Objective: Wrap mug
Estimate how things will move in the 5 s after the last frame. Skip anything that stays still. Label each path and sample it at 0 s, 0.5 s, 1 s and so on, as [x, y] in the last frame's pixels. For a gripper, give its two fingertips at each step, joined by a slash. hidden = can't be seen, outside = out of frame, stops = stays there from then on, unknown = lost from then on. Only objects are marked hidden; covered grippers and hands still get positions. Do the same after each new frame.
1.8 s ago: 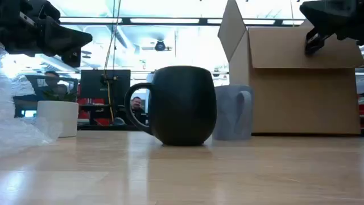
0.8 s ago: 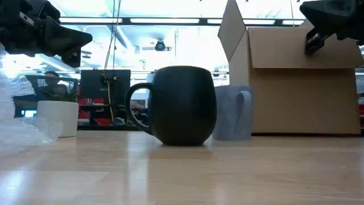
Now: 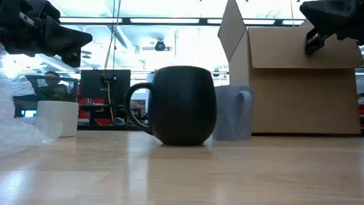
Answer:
cardboard box: [295, 77] [295, 77] [295, 77] [295, 77] [295, 77] [295, 77] [286, 77] [257, 76] [248, 73] stops
left gripper: [92, 37]/[90, 40] [92, 37]/[90, 40] [92, 37]/[90, 40] [90, 27]/[89, 30] [88, 11]/[86, 15] outside outside outside outside outside outside

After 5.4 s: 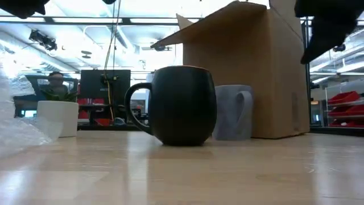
right gripper: [302, 63]/[296, 15] [309, 70]/[298, 22] [309, 33]/[303, 0] [310, 17]/[304, 0] outside outside outside outside outside outside outside

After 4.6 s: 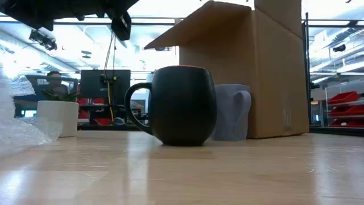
cardboard box: [242, 69] [244, 67] [249, 64] [244, 63] [238, 63] [233, 63] [227, 65] [222, 67] stops
left gripper: [142, 0]/[140, 0] [142, 0]/[140, 0] [156, 2]/[155, 6] [158, 6]/[157, 10] [160, 10]/[159, 14] [162, 14]/[161, 18] [161, 14]/[160, 18] [161, 14]/[160, 18] outside outside outside

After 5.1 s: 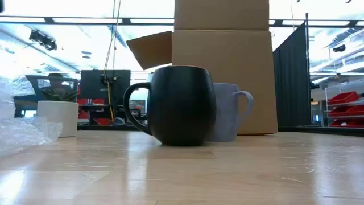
bubble wrap sheet: [17, 111] [32, 106] [45, 100] [46, 93] [50, 100] [56, 94] [77, 120] [88, 106] [94, 85] [65, 94] [60, 122]
right gripper: outside outside outside outside outside outside outside outside [142, 1]/[139, 0] [163, 48]/[155, 14] [147, 58]/[135, 24]

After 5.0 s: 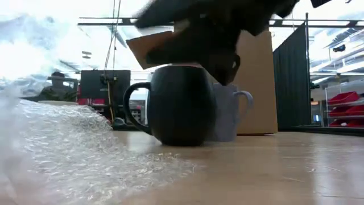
bubble wrap sheet: [60, 122] [60, 122] [60, 122] [70, 118] [80, 114] [97, 112] [110, 108] [132, 97] [161, 93] [177, 98] [182, 91]
right gripper: [147, 58]/[135, 24] outside outside outside [159, 165]/[149, 159] [173, 102]/[165, 97] [165, 62]/[158, 55] [161, 84]/[152, 75] [172, 101]/[163, 94] [241, 113]/[234, 104] outside

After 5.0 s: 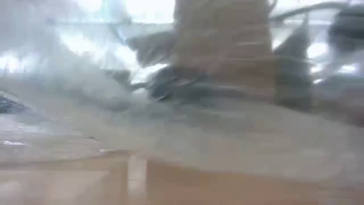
bubble wrap sheet: [182, 91] [182, 100] [182, 100] [180, 87] [181, 92] [185, 112] [182, 107] [178, 121] [176, 125] [175, 129] [173, 132]
right gripper: outside outside [318, 157]/[310, 149] [329, 139]/[322, 132] [322, 126]/[315, 121] [284, 132]/[277, 126] [238, 159]/[231, 153] [225, 153]/[219, 148] [223, 149]/[217, 146] stops

